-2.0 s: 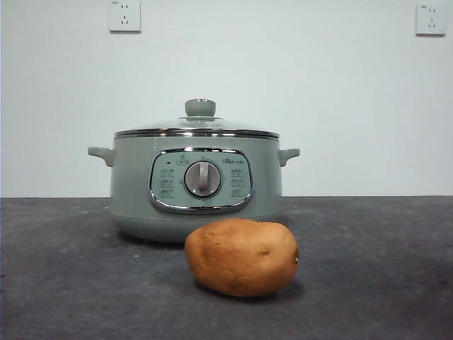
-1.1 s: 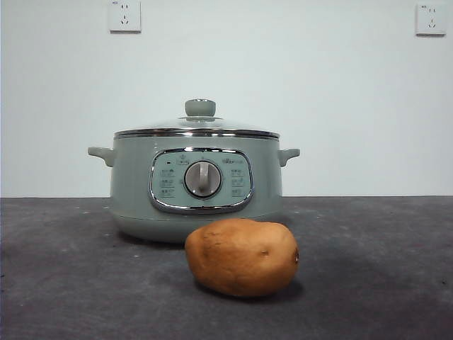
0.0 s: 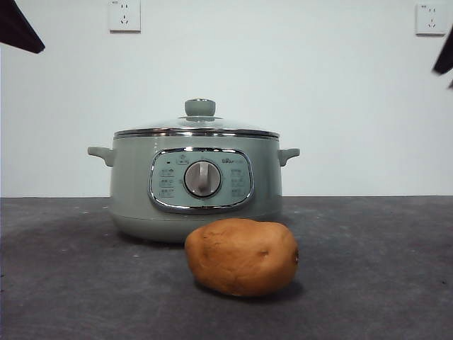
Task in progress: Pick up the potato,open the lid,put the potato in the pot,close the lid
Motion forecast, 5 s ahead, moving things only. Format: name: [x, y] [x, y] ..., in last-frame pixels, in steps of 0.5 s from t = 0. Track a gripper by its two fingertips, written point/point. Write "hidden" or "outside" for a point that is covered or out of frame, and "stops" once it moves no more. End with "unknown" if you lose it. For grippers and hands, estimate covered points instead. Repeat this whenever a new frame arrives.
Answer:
potato: [241, 257] [241, 257] [241, 257] [243, 248] [251, 208] [337, 83] [364, 56] [356, 55] [355, 55] [352, 54] [318, 53]
glass pot lid: [197, 123] [197, 123] [197, 123] [197, 123] [197, 123] [197, 123] [197, 123] [197, 123] [197, 123] [197, 119] [188, 78]
left gripper: [38, 52]/[44, 48] [32, 84]/[68, 32] [39, 90]/[81, 25] [42, 88]/[85, 24] [56, 79]/[101, 20] [137, 79]/[183, 47] [180, 104]/[226, 91] [181, 111]/[227, 103] [185, 113]/[218, 107] [186, 111]/[213, 110] [177, 63]/[205, 61]
right gripper: [435, 72]/[450, 88] [337, 97]/[400, 148] [245, 132]/[313, 164] [201, 249]/[280, 235] [233, 227]/[292, 211] [320, 99]/[389, 98] [342, 70]/[415, 77] [333, 68]/[405, 76] [333, 68]/[403, 76] [329, 68]/[399, 78] [291, 67]/[346, 91]

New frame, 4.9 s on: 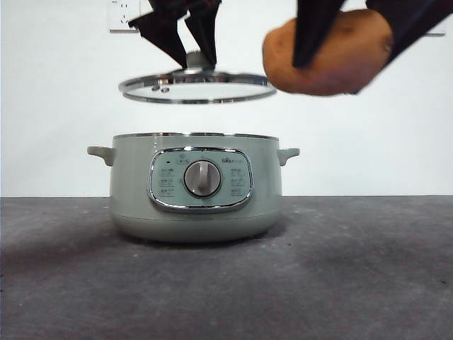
potato: [328, 52] [248, 60] hidden hidden hidden hidden hidden hidden hidden hidden hidden
glass pot lid: [197, 83] [123, 43] [74, 46] [71, 46] [88, 44] [127, 39] [177, 40] [185, 92] [190, 107] [193, 117] [197, 122]
left gripper: [186, 68]/[214, 66] [112, 23]/[140, 24] [61, 25]/[92, 29] [58, 25]/[89, 28] [76, 21]/[106, 23] [111, 14]/[143, 14] [160, 8]/[193, 8] [173, 64]/[203, 65] [178, 85]/[209, 86] [181, 101]/[211, 102] [185, 113]/[213, 113]
right gripper: [300, 67]/[357, 91] [225, 69]/[267, 86] [184, 156]/[222, 163] [180, 175]/[219, 182] [167, 109]/[199, 115] [229, 32]/[265, 49] outside outside outside outside outside

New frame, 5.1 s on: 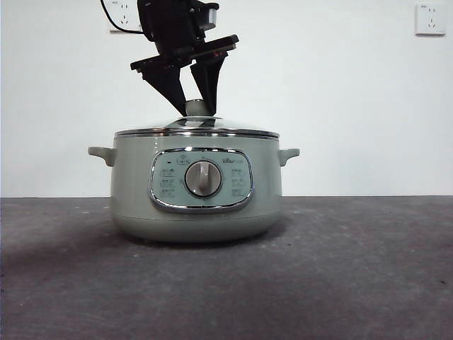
left gripper: [186, 115]/[214, 115] [184, 114]/[223, 110] [164, 40]/[215, 23] outside [41, 12]/[83, 9] [0, 74]/[5, 37] outside outside outside outside outside

